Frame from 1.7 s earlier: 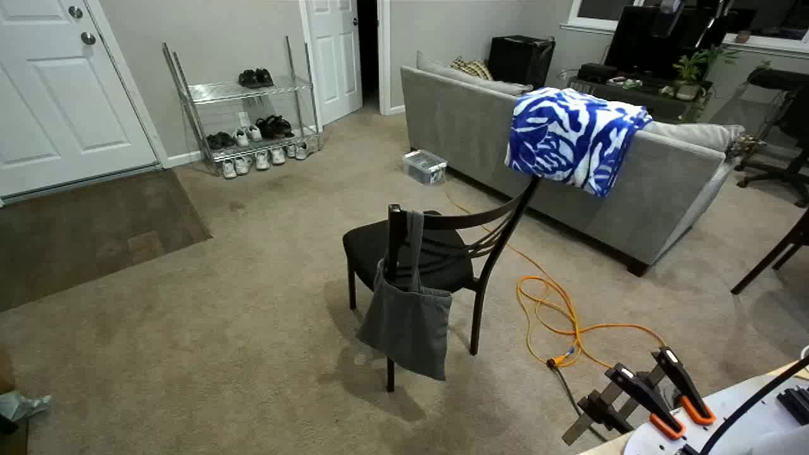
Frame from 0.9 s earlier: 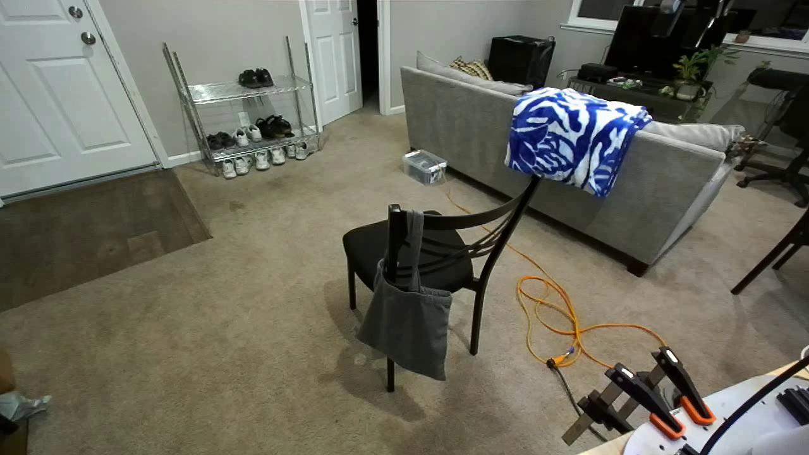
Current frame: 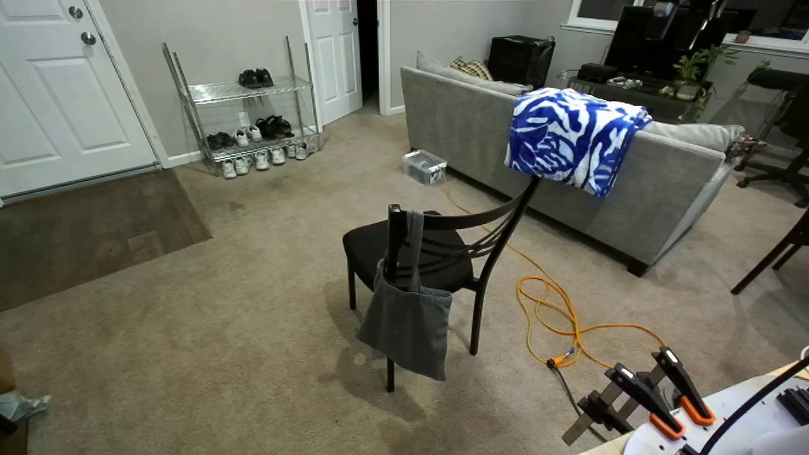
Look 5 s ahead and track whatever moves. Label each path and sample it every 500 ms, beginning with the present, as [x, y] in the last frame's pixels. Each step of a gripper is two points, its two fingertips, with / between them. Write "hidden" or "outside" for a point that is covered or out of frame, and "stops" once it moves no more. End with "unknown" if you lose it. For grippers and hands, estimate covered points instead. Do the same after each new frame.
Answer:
gripper: [681, 50]/[653, 41] [639, 50]/[613, 46] [598, 55]/[576, 58] [583, 62]/[563, 71] [583, 62]/[562, 71] [583, 63]/[562, 71] [531, 86]/[513, 97] [470, 114]/[461, 130] [461, 135]/[466, 149] [460, 135]/[466, 149] [462, 139]/[467, 155]

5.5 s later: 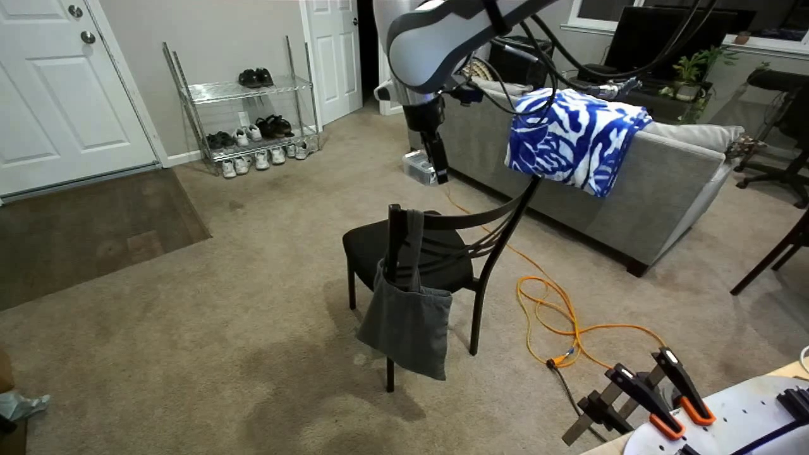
gripper: [434, 161]/[443, 181] [409, 175]/[418, 196] [406, 190]/[416, 211] [400, 187]/[410, 209] [394, 195]/[403, 218] [392, 195]/[400, 219] [392, 195]/[400, 219] [392, 198]/[400, 222] [390, 200]/[396, 226] [418, 204]/[419, 231] [433, 204]/[434, 231]

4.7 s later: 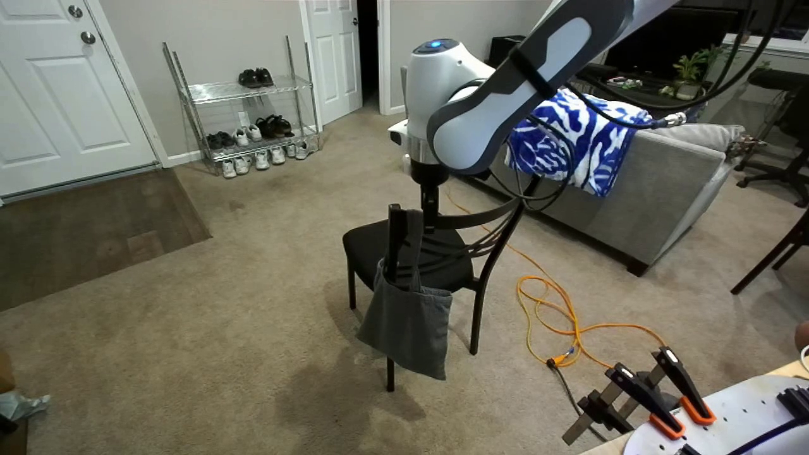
gripper: [427, 204]/[428, 231] [432, 202]/[433, 229] [433, 198]/[432, 224] [417, 196]/[415, 221] [404, 199]/[401, 224] [401, 200]/[397, 224] [405, 202]/[400, 226] [415, 207]/[411, 227] [415, 214]/[413, 223] [413, 203]/[413, 203] [418, 200]/[417, 206]

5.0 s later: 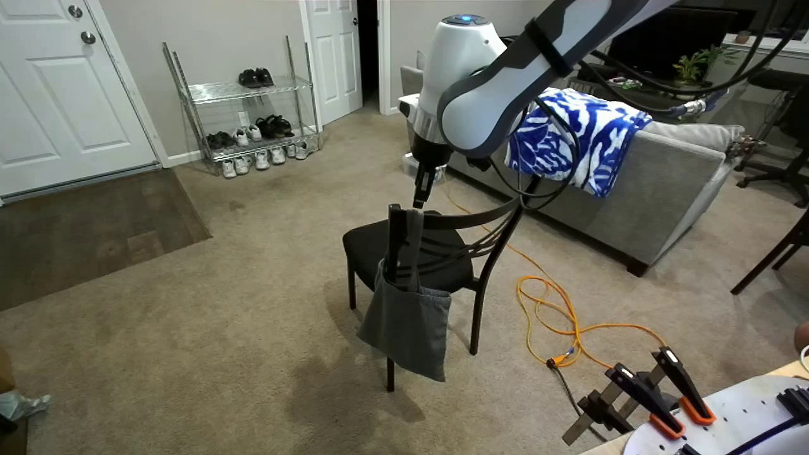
gripper: [418, 200]/[417, 206] [428, 202]/[425, 220] [429, 201]/[424, 226] [423, 197]/[417, 221] [415, 199]/[410, 222] [410, 208]/[407, 222] [406, 218]/[405, 221] [406, 204]/[406, 208] [408, 181]/[407, 183] [415, 186]/[413, 201] [425, 203]/[422, 228]

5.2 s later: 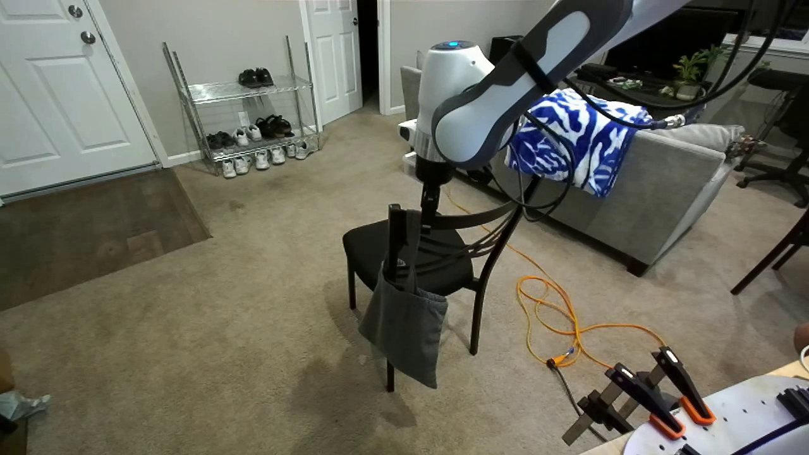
gripper: [428, 207]/[425, 232] [428, 208]/[425, 232] [419, 203]/[415, 227] [409, 208]/[405, 227] [406, 212]/[405, 219] [406, 213]/[405, 216] [406, 206]/[405, 214] [409, 197]/[406, 217] [416, 202]/[413, 227] [418, 209]/[415, 227] [418, 212]/[417, 218]

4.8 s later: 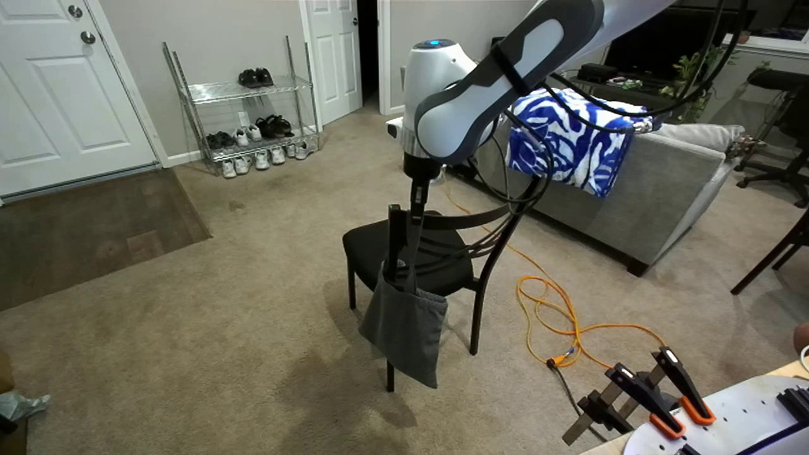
gray tote bag: [406, 316] [406, 313] [407, 306] [407, 304] [407, 302] [399, 302] [360, 310] [386, 326] [418, 347] [445, 358] [494, 369]
gripper: [418, 212]/[416, 223] [417, 209]/[417, 211] [415, 195]/[414, 197] [417, 192]/[416, 194] [409, 181]/[409, 183] [386, 190]/[386, 192] [364, 196]/[364, 198] [380, 222]/[380, 224] [404, 228]/[405, 230] [456, 243]/[457, 245] [529, 253]/[530, 255]

